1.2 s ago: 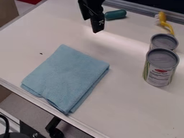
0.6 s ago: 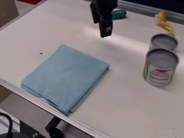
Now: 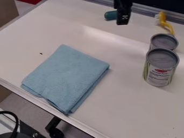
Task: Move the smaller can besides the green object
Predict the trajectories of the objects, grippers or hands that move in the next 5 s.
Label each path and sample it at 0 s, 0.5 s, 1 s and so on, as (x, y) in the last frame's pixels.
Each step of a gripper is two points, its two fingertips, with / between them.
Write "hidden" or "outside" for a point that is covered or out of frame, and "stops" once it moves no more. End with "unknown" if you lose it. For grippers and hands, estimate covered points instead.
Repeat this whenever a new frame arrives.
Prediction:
small gray can: (163, 47) (163, 47) (163, 47) (163, 47) (163, 47) (163, 47) (163, 47) (162, 46) (157, 44) (152, 41) (139, 34)
black robot gripper: (122, 24)/(118, 9) (151, 26)/(155, 11) (171, 33)/(179, 17) (179, 45)/(183, 30) (181, 58)/(183, 44) (181, 64)/(183, 51) (177, 62)/(183, 52) (173, 61)/(183, 53) (164, 58)/(177, 50) (156, 55)/(170, 47) (142, 45)/(156, 37)

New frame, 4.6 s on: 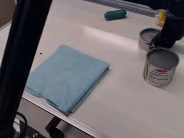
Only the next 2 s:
small gray can: (151, 40) (136, 32) (127, 28) stops
black robot gripper: (154, 54)/(169, 47) (139, 43)/(153, 35) (131, 37)/(144, 29) (131, 37)/(139, 26) (130, 35)/(134, 22)

